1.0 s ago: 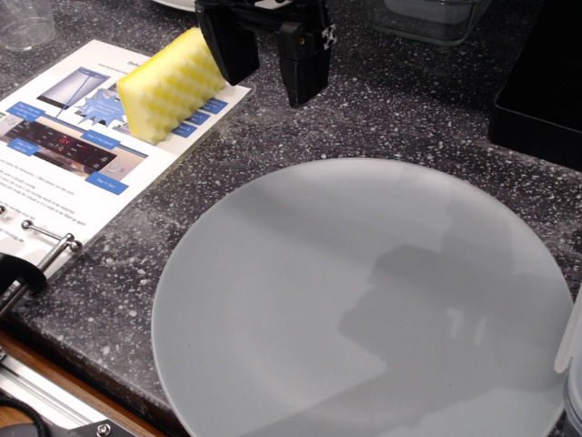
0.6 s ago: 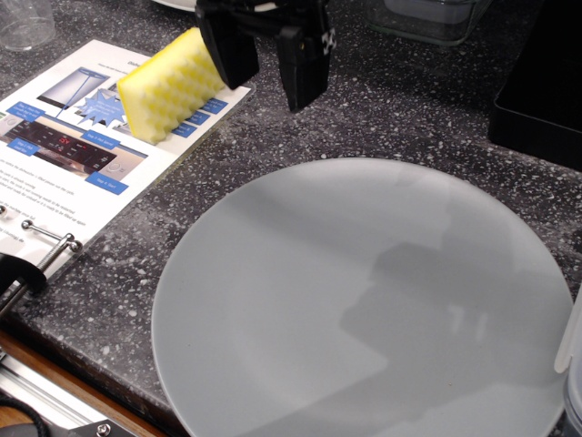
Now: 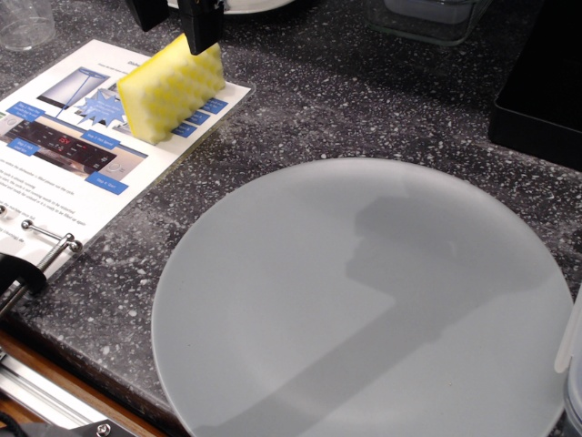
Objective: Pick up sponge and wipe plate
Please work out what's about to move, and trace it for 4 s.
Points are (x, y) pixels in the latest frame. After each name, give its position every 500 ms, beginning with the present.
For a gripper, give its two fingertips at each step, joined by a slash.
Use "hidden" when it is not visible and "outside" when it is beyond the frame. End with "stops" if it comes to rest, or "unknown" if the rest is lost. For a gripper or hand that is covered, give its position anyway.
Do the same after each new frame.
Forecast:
yellow sponge: (172, 86) (172, 86) (175, 86) (166, 83) (176, 77) (228, 149) (258, 179) (318, 234) (415, 320)
black robot gripper: (155, 25)/(206, 48) (135, 26)/(182, 47) (139, 70)/(184, 91) (137, 69)/(168, 85) (143, 58)/(169, 74) (197, 131)/(222, 146) (236, 173)/(260, 187) (301, 239)/(326, 256) (403, 335)/(433, 358)

